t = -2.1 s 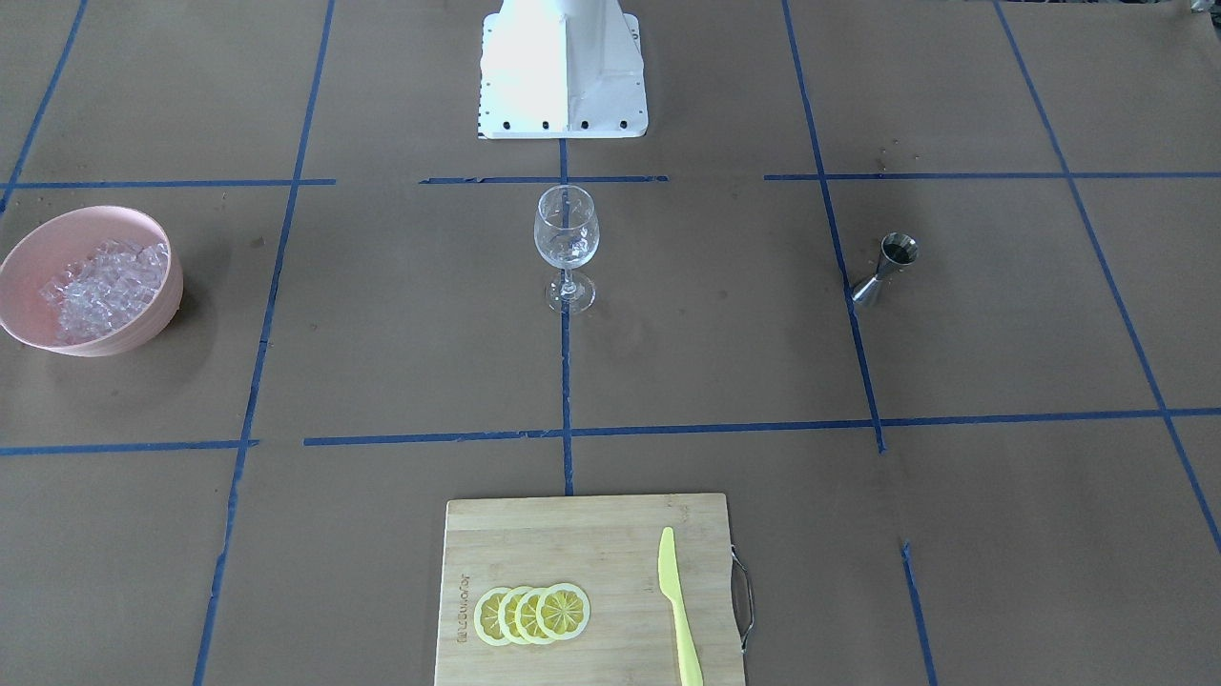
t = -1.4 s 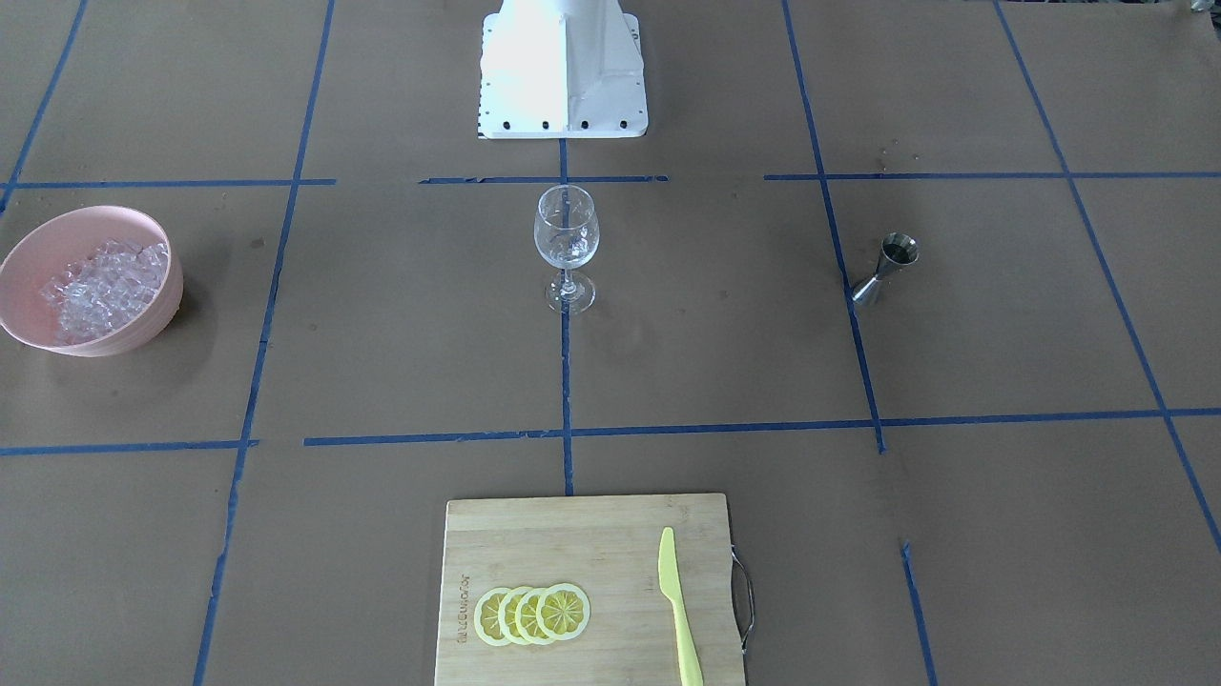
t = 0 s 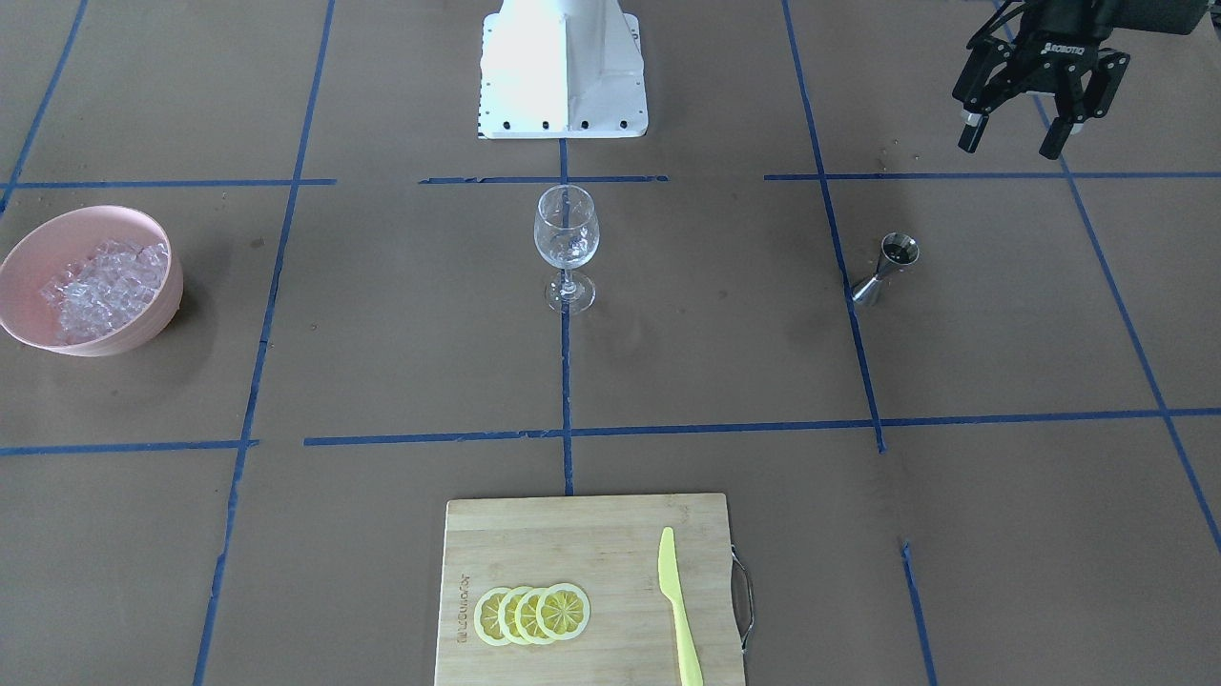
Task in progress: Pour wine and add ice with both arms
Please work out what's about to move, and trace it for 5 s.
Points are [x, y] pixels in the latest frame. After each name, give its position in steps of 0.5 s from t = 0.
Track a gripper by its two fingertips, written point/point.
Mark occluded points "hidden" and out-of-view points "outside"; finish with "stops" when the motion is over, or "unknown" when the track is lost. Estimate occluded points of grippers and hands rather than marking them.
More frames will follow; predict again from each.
steel jigger: [885, 267] [885, 267] [885, 267] [885, 267] [885, 267] [885, 267] [886, 267] [887, 267] [890, 266] [896, 263] [868, 248]
robot's left gripper: [1046, 158]/[970, 152] [961, 168]/[895, 169] [933, 196]/[873, 204] [920, 227]/[860, 235] [895, 255]/[837, 263] [896, 266]/[842, 274] [908, 273]/[858, 282] [907, 279]/[863, 287] [900, 286]/[876, 290] [902, 287]/[886, 290] [888, 280]/[872, 282]

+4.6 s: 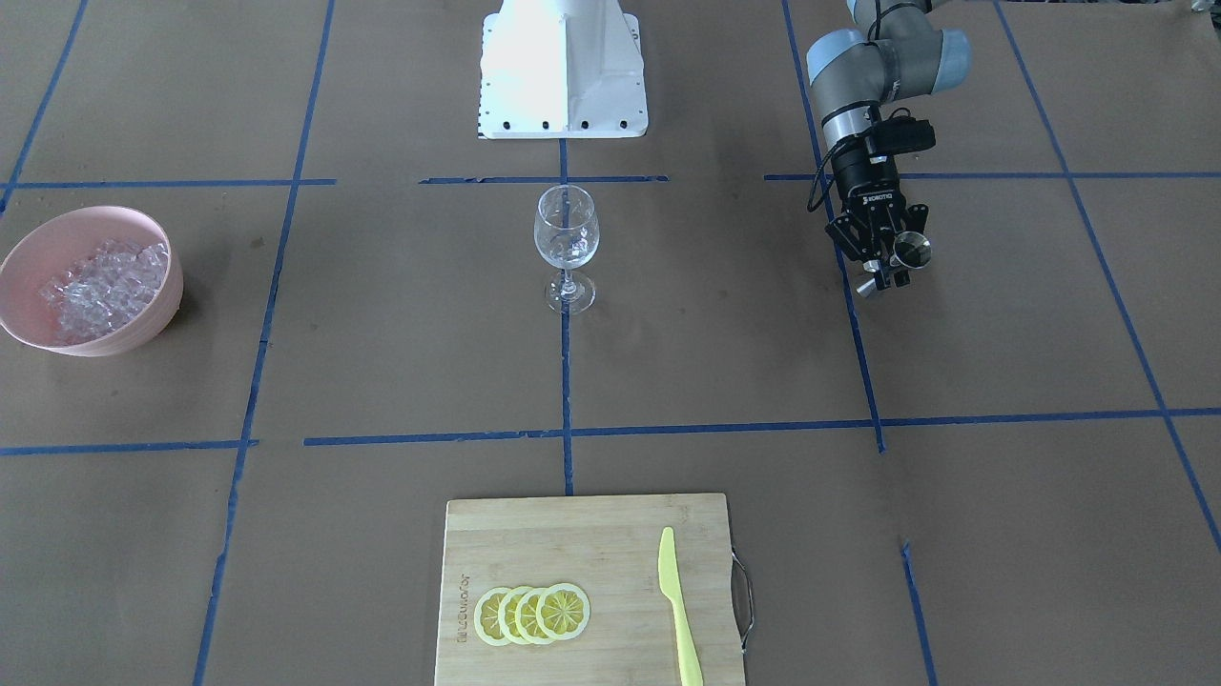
steel jigger: [897, 263] [862, 245] [827, 228] [792, 211] [728, 188] [674, 169] [648, 161] [632, 157] stops
robot's left gripper: [903, 286]/[887, 289] [876, 280]/[861, 282] [827, 275]/[809, 277] [790, 239]/[771, 239] [729, 220]/[708, 218] [672, 207]/[652, 204] [643, 195]/[625, 193] stops
robot's right gripper: outside outside outside outside [18, 243]/outside [42, 250]/outside stops

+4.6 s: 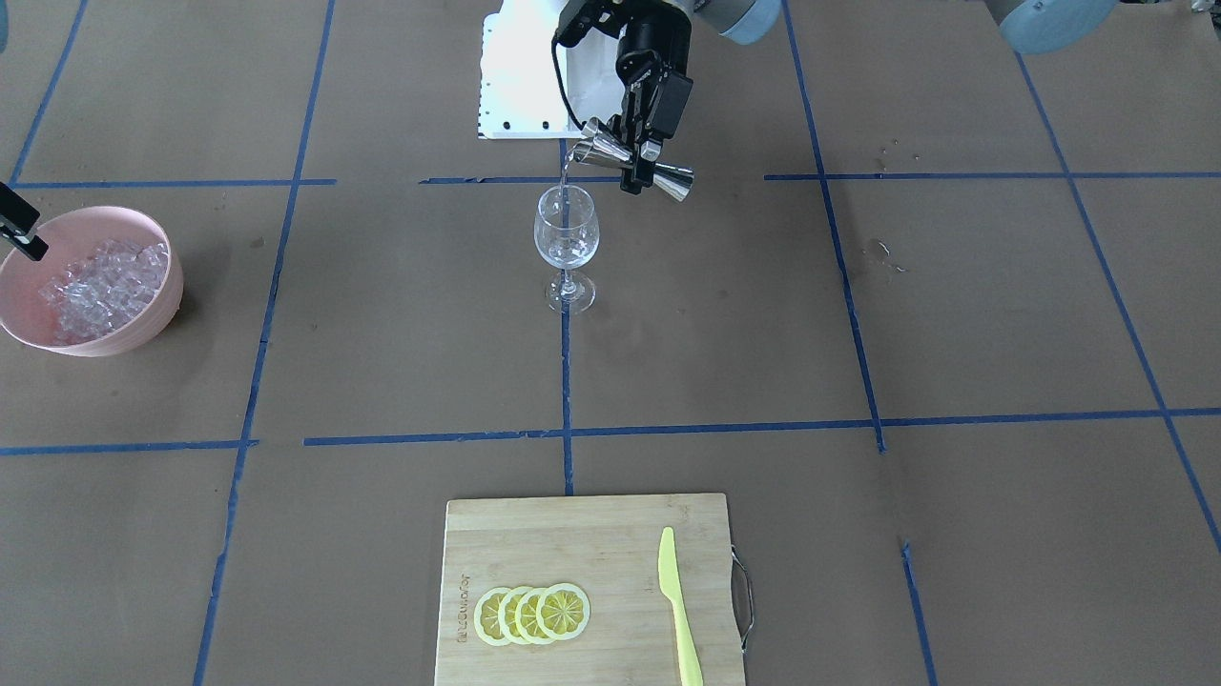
steel jigger: [632, 160] [632, 161] [633, 161] [633, 162] [634, 161] [635, 160] [667, 167] [739, 181] [806, 192] [851, 190] [896, 187]
robot's left gripper: [642, 186]/[632, 192] [641, 186]/[634, 193] [639, 186]/[635, 194] [640, 181]/[639, 190] [640, 181]/[639, 190] [642, 178]/[639, 187] [663, 187]/[657, 196] [719, 201]/[712, 209] [827, 213]/[818, 221] [896, 209]/[885, 217] [921, 205]/[910, 214]
robot's right gripper: [45, 252]/outside [45, 252]/outside [46, 252]/outside [46, 252]/outside [47, 253]/outside [47, 253]/outside [48, 253]/outside [53, 258]/outside [78, 277]/[8, 276] [102, 289]/[37, 288] [113, 294]/[56, 293]

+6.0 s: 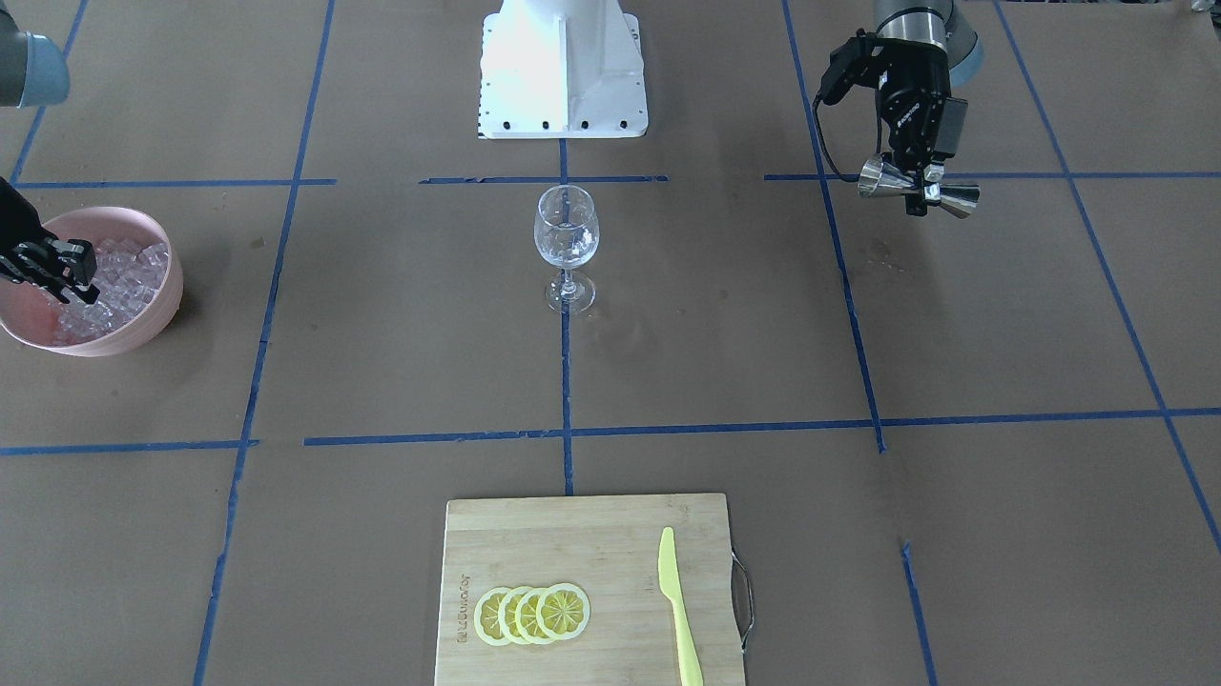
steel jigger: [916, 187] [925, 190] [930, 196] [926, 205] [917, 217] [904, 232] [894, 243] [887, 250] [889, 253] stops
clear ice cube: [78, 297] [65, 294] [55, 290] [54, 285] stops
robot's left gripper: [931, 205]/[920, 214] [942, 209]/[929, 218] [940, 221]/[922, 226] [923, 233]/[905, 232] [937, 246]/[920, 245] [915, 262]/[898, 262] [898, 270]/[882, 270] [886, 277]/[870, 277] [891, 282]/[876, 282] stops
robot's right gripper: [93, 296]/[73, 296] [74, 292]/[54, 292] [74, 287]/[54, 287] [74, 283]/[53, 284] stops

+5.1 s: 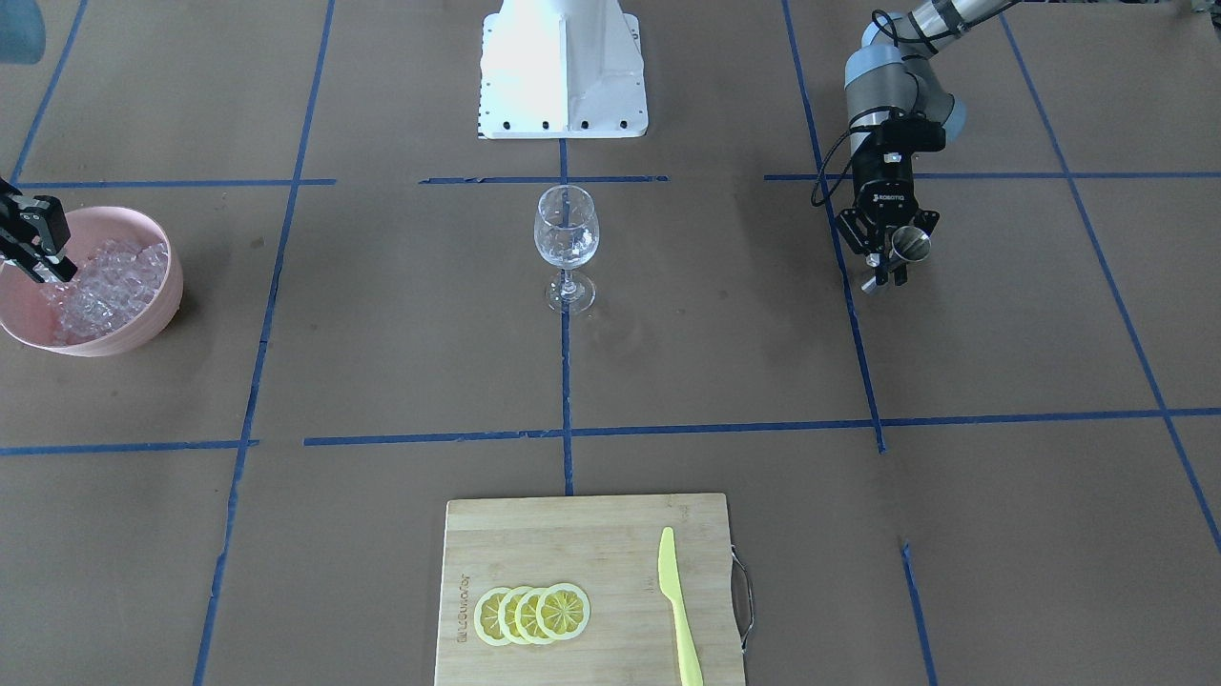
clear ice cube: [53, 280] [53, 280] [53, 280] [53, 280] [53, 280] [59, 272] [66, 262] [85, 238] [143, 193] [258, 179] [385, 178]
robot's left gripper: [899, 284]/[884, 284] [901, 284]/[883, 284] [896, 285]/[876, 285] [899, 286]/[873, 285] [909, 285]/[868, 284] [919, 281]/[853, 279] [937, 269]/[870, 264] [910, 264]/[848, 251] [909, 238]/[850, 220] [913, 196]/[858, 172] [916, 170]/[863, 143]
robot's right gripper: [74, 274]/[54, 275] [74, 275]/[54, 276] [74, 275]/[54, 276] [74, 275]/[54, 276] [75, 275]/[55, 276] [75, 275]/[55, 276] [76, 273]/[56, 274] [104, 227]/[83, 230] [165, 186]/[147, 192] [288, 172]/[270, 181] [425, 170]/[407, 180]

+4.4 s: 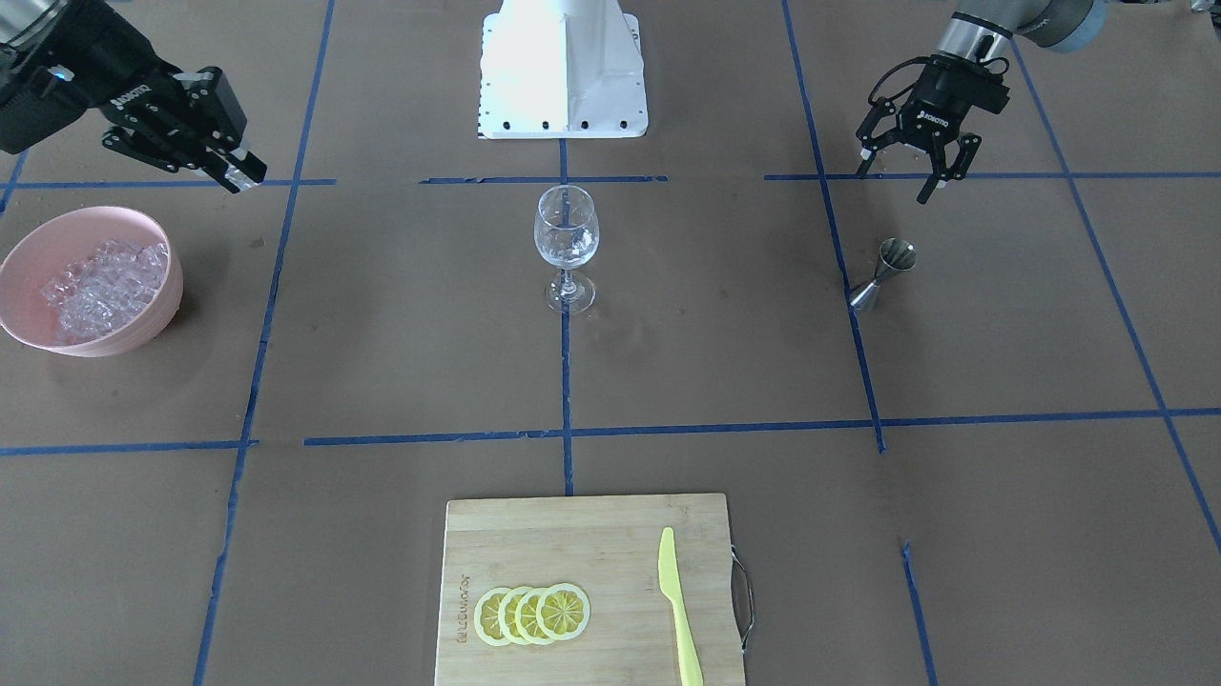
clear ice cube: [244, 179] [371, 178] [473, 179] [524, 185] [558, 204] [567, 244] stops
robot's left gripper: [915, 200]/[859, 176] [915, 172]/[862, 145] [932, 158]/[876, 132] [935, 157]/[877, 130] [942, 161]/[884, 135] [936, 162]/[880, 135] [969, 196]/[905, 169] [1028, 253]/[950, 226] [1150, 318]/[1057, 297] outside/[1193, 315] outside
robot's right gripper: [274, 174]/[255, 182] [410, 169]/[392, 180] [513, 173]/[494, 183] [554, 179]/[535, 188] [574, 188]/[554, 197] [597, 176]/[541, 201] [584, 169]/[514, 201] [487, 210]/[413, 240] [325, 291]/[242, 312] [113, 345]/[12, 363] outside

